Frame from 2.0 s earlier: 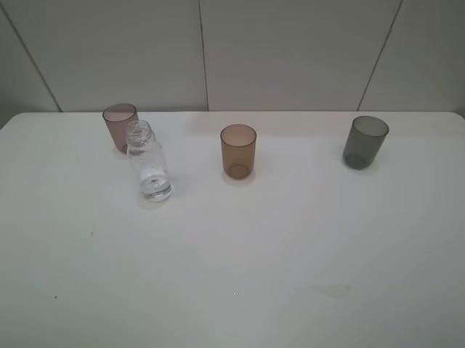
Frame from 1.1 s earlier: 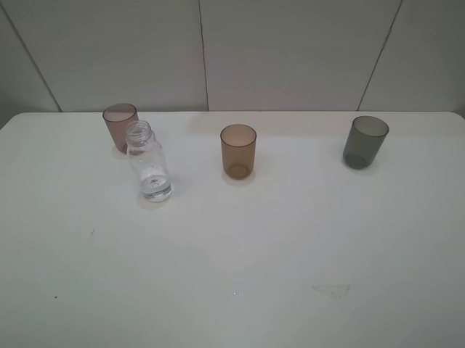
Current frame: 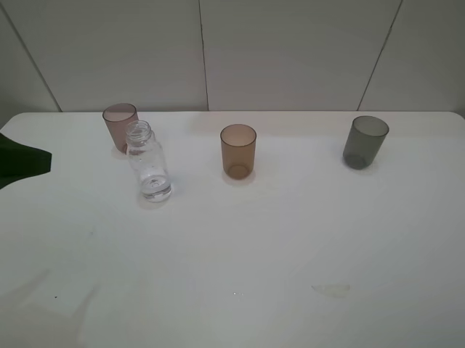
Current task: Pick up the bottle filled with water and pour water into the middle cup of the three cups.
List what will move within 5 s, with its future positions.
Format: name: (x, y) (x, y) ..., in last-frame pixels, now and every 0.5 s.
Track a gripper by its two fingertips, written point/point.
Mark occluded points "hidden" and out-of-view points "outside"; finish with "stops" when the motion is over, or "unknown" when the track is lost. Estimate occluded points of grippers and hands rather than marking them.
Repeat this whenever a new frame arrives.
clear plastic bottle: (149, 162) (149, 162) (149, 162) (149, 162) (149, 162) (149, 162) (150, 161) (155, 159) (157, 156) (158, 151) (177, 137)
black robot gripper: (51, 162)/(1, 141) (130, 180)/(69, 159) (141, 178)/(89, 162) (149, 179)/(103, 164) (162, 162)/(118, 150) (174, 168)/(130, 156) (182, 164)/(138, 153) (181, 161)/(142, 152) (179, 158)/(145, 150) (180, 155)/(147, 145) (197, 148)/(169, 127)

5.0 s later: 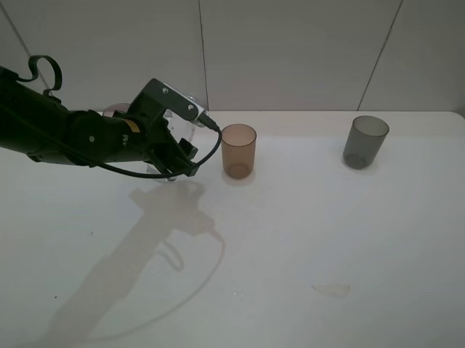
clear plastic bottle: (175, 138) (196, 116) (182, 116) (181, 116) (187, 112) (188, 108) (188, 104) (191, 101) (194, 97) (198, 94) (199, 92)
black robot gripper: (196, 150)/(167, 130) (210, 121)/(188, 100) (193, 126)/(181, 100) (187, 131)/(182, 100) (194, 128)/(193, 96) (192, 125)/(197, 90) (188, 121)/(199, 84) (188, 118)/(203, 79) (192, 115)/(209, 74) (194, 113)/(214, 69) (193, 111)/(216, 67)

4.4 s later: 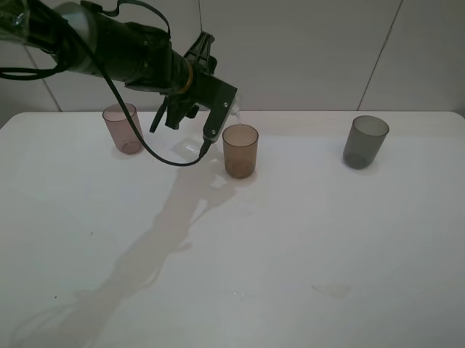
clear plastic bottle: (198, 94) (199, 92) (200, 90) (201, 88) (202, 86) (204, 85) (207, 83) (207, 83) (212, 81) (204, 106) (185, 131)
black robot gripper: (195, 113)/(214, 70) (193, 111)/(215, 68) (192, 109)/(217, 65) (191, 107)/(219, 63) (191, 105)/(222, 62) (192, 103)/(226, 62) (194, 101)/(228, 62) (194, 101)/(229, 62) (212, 100)/(219, 60) (217, 124)/(201, 91) (207, 147)/(176, 124)

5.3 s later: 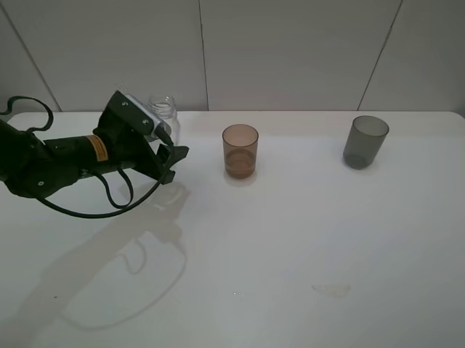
clear plastic bottle: (165, 136) (162, 142) (159, 147) (157, 152) (156, 154) stops
black robot gripper: (188, 149)/(151, 133) (186, 153)/(148, 137) (184, 156)/(145, 141) (182, 148)/(143, 132) (182, 124)/(144, 106) (174, 92)/(133, 76) (110, 60)/(70, 53) (17, 87)/(0, 72) outside outside outside

